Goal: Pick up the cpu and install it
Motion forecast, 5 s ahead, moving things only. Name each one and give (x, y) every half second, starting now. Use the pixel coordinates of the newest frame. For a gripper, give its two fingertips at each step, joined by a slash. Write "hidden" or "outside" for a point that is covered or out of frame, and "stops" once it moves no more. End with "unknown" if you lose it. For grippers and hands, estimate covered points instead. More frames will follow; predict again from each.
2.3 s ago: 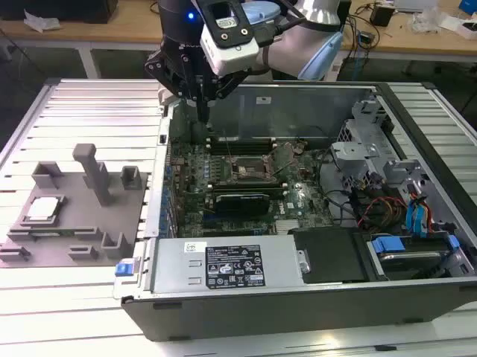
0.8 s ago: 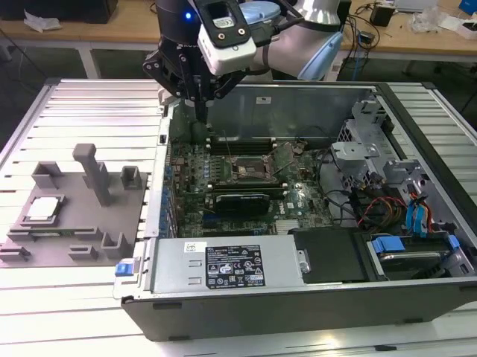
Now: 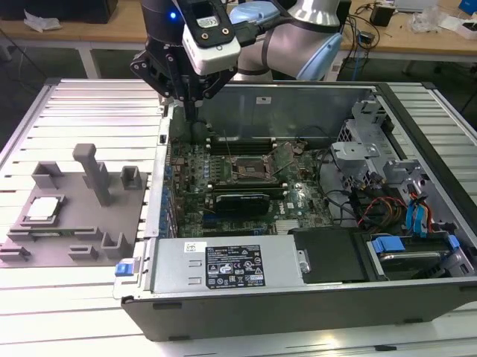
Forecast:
gripper: (192, 121)/(192, 121) (190, 121)/(190, 121) (189, 121)/(189, 121) (188, 121)/(188, 121) (186, 121)/(186, 121) (183, 121)/(183, 121) (180, 121)/(180, 121) (176, 121)/(176, 121) (174, 121)/(174, 121) (171, 121)/(171, 121) (166, 121)/(165, 121)

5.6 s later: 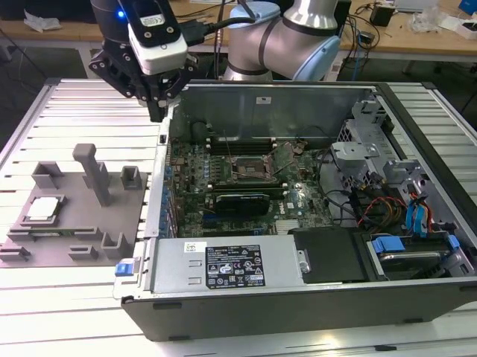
gripper: (160, 122)/(160, 122) (154, 121)/(154, 121) (149, 121)/(148, 121) (144, 121)/(144, 121) (141, 120)/(141, 120) (136, 120)/(136, 120) (129, 120)/(128, 120) (121, 120)/(120, 120) (112, 120)/(112, 120) (105, 121)/(104, 120) (96, 122)/(95, 122)

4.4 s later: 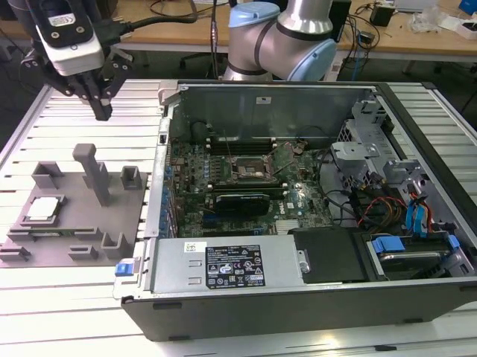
gripper: (106, 120)/(106, 120) (98, 122)/(97, 122) (86, 125)/(86, 125) (77, 129)/(77, 129) (66, 132)/(66, 132) (62, 137)/(61, 137) (57, 144)/(56, 144) (54, 148)/(53, 148) (50, 152)/(50, 152) (49, 157)/(49, 157) (47, 160)/(47, 160)

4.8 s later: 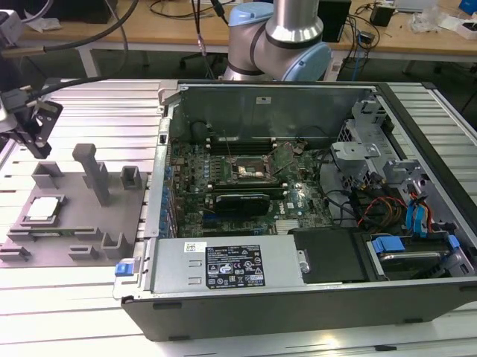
gripper: (48, 158)/(48, 158) (46, 162)/(45, 162) (45, 162)/(45, 162) (45, 162)/(45, 162) (45, 162)/(45, 162) (42, 163)/(42, 163) (40, 164)/(39, 164) (38, 165)/(38, 165) (36, 167)/(36, 167) (38, 172)/(38, 172) (39, 177)/(39, 177)

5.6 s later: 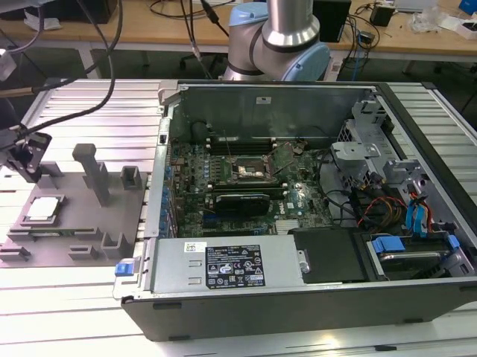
gripper: (39, 183)/(39, 183) (40, 188)/(39, 188) (40, 192)/(40, 192) (40, 195)/(40, 195) (40, 199)/(40, 199) (40, 203)/(40, 203) (42, 205)/(41, 205) (43, 207)/(43, 207) (44, 208)/(43, 208) (46, 208)/(42, 208) (53, 208)/(34, 208)

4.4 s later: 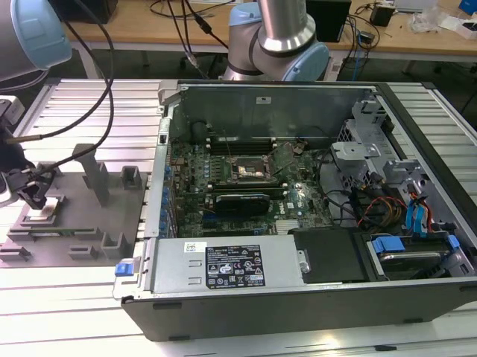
gripper: (45, 208)/(43, 208) (51, 208)/(36, 208) (56, 208)/(30, 208) (58, 208)/(29, 208) (59, 211)/(31, 210) (59, 212)/(32, 212) (60, 213)/(32, 213) (60, 213)/(32, 213) (59, 213)/(34, 213) stops

